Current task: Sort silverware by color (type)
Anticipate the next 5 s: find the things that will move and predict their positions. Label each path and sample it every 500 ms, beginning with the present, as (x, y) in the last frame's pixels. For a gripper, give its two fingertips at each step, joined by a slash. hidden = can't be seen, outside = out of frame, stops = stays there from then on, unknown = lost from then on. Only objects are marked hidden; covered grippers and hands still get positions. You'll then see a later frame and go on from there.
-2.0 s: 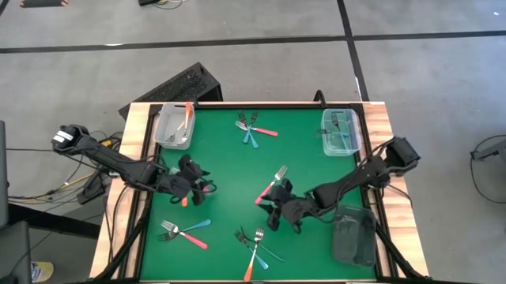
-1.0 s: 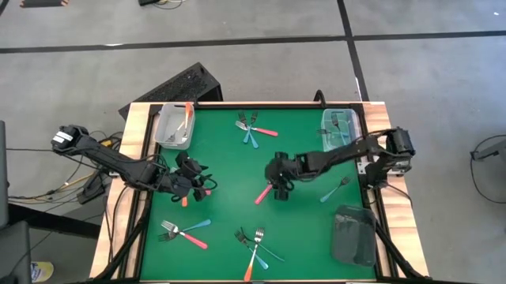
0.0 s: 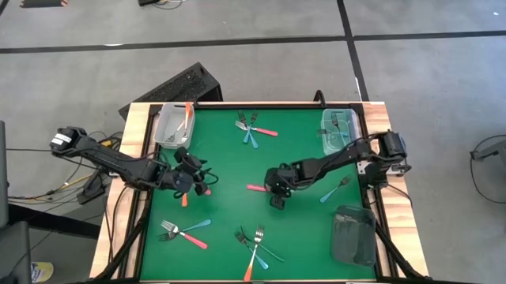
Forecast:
pink-handled fork: (270, 190) (279, 195) (279, 195) (279, 194) (280, 199) (302, 212) (338, 226) (352, 228) (351, 228) (344, 233) (342, 235)
robot's left gripper: (208, 161)/(211, 167) (207, 156)/(211, 162) (210, 159)/(214, 164) (212, 159)/(216, 165) (216, 157)/(219, 163) (220, 156)/(224, 161) (226, 151)/(230, 157) (226, 151)/(230, 157) (226, 153)/(230, 158) (228, 154)/(232, 160) (229, 159)/(232, 165)
robot's right gripper: (275, 194)/(275, 193) (293, 196)/(294, 196) (281, 198)/(284, 190) (282, 199)/(284, 195) (281, 202)/(282, 201) (303, 217)/(303, 217) (348, 231)/(349, 231) (361, 233)/(362, 233) (355, 231)/(358, 229) (344, 231)/(349, 227) (335, 219)/(341, 215)

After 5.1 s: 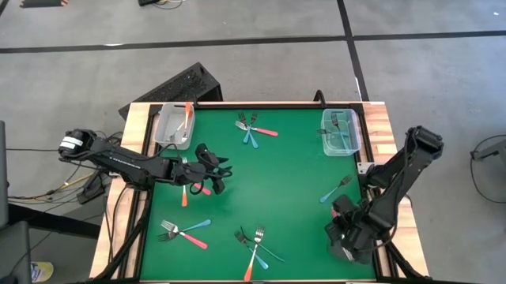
pink-handled fork: (342, 235) hidden hidden hidden hidden (363, 237) hidden (364, 237) stops
dark plastic container: (352, 234) (352, 235) (355, 240) (355, 244) (355, 244) (358, 240) stops
robot's left gripper: (229, 159)/(232, 166) (228, 158)/(231, 164) (228, 158)/(231, 164) (228, 157)/(232, 163) (228, 157)/(232, 163) (228, 156)/(231, 162) (228, 156)/(232, 162) (229, 158)/(232, 164) (224, 161)/(228, 168) (223, 166)/(226, 172) (216, 179)/(219, 185)
robot's right gripper: (335, 221)/(341, 217) (336, 223)/(341, 220) (350, 225)/(354, 223) (351, 224)/(359, 219) (345, 224)/(353, 219) (361, 218)/(370, 213) (349, 225)/(356, 218) (321, 205)/(325, 196) (327, 188)/(328, 179) (285, 200)/(288, 192) (268, 195)/(271, 188)

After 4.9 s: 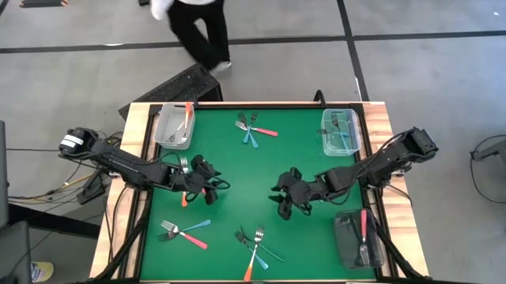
pink-handled fork: (192, 182) (192, 182) (195, 184) (204, 185) (222, 184) (236, 188) (245, 194) (254, 200) (275, 199) (320, 216) (349, 234)
robot's left gripper: (222, 174)/(224, 180) (197, 182)/(199, 188) (194, 182)/(195, 188) (207, 184)/(207, 186) (232, 179)/(233, 181) (244, 180)/(244, 183) (251, 190)/(250, 193) (255, 195)/(254, 198) (257, 189)/(257, 196) (256, 192)/(255, 198) (256, 187)/(256, 193)
robot's right gripper: (268, 198)/(271, 190) (268, 197)/(271, 189) (270, 204)/(273, 196) (273, 200)/(277, 193) (266, 201)/(272, 195) (249, 197)/(253, 190) (242, 194)/(247, 185) (249, 197)/(251, 194) (268, 196)/(270, 194) (318, 220)/(320, 218) (347, 237)/(349, 235)

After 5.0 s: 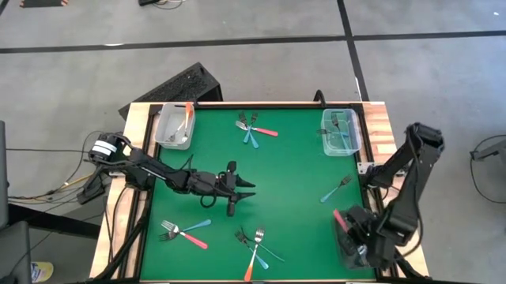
robot's left gripper: (256, 187)/(256, 193) (256, 186)/(256, 192) (256, 185)/(256, 191) (254, 184)/(255, 190) (252, 182)/(253, 188) (252, 181)/(253, 186) (251, 180)/(252, 186) stops
robot's right gripper: (347, 237)/(349, 235) (351, 236)/(359, 231) (334, 203)/(340, 197) (336, 183)/(337, 175) (338, 189)/(338, 181) (337, 191)/(337, 183) (337, 189)/(341, 183) (332, 189)/(339, 186) (325, 186)/(332, 186) (322, 177)/(330, 180) (323, 181)/(329, 182)

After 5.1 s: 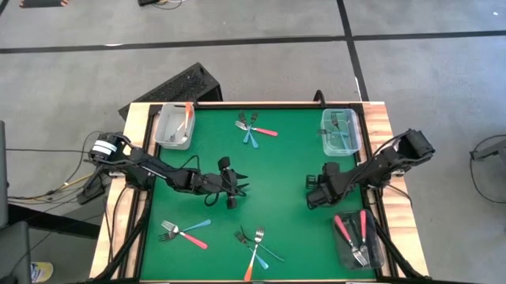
blue-handled fork: (262, 245) (262, 245) (262, 245) (262, 245) (262, 245) (262, 245) (262, 245) (262, 245) (261, 244) (258, 236) (259, 217)
robot's left gripper: (248, 178)/(249, 183) (247, 178)/(249, 184) (247, 177)/(248, 183) (245, 176)/(246, 181) (242, 176)/(243, 181) (243, 205)/(242, 210) (244, 233)/(241, 239) (251, 236)/(247, 241) (250, 241)/(249, 243) (250, 238)/(249, 239) (256, 216)/(256, 216)
robot's right gripper: (322, 181)/(328, 182) (320, 184)/(320, 184) (324, 150)/(325, 150) (341, 115)/(341, 114) (335, 120)/(345, 115) (297, 150)/(305, 145) (281, 193)/(288, 186) (278, 203)/(284, 195) (276, 205)/(282, 197) (277, 204)/(283, 197) (273, 206)/(278, 197)

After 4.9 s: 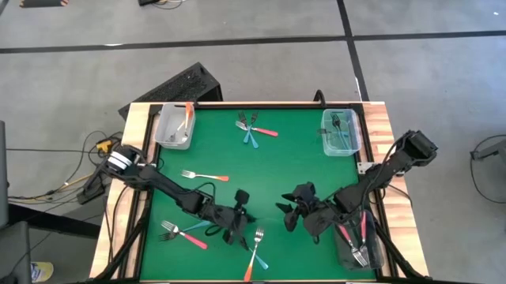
orange-handled fork: (206, 176) (206, 176) hidden hidden hidden (206, 176) hidden (204, 174) (200, 173) (196, 172) (196, 172)
blue-handled fork: (258, 219) (262, 208) (274, 196) (275, 193) (303, 140) (330, 133) (338, 133) stops
robot's left gripper: (256, 220)/(256, 220) (259, 210)/(259, 211) (262, 201)/(262, 201) (263, 200)/(263, 202) (257, 178)/(258, 184) (238, 174)/(239, 180) (232, 178)/(233, 184) (216, 177)/(219, 183) (206, 169)/(208, 175) (210, 148)/(213, 153) (194, 165)/(195, 171)
robot's right gripper: (276, 204)/(282, 196) (264, 213)/(265, 201) (267, 202)/(267, 194) (268, 192)/(268, 191) (311, 136)/(311, 135) (335, 120)/(336, 119) (327, 124)/(334, 120) (289, 153)/(294, 147) (279, 171)/(284, 165) (280, 164)/(285, 158) (282, 173)/(286, 166)

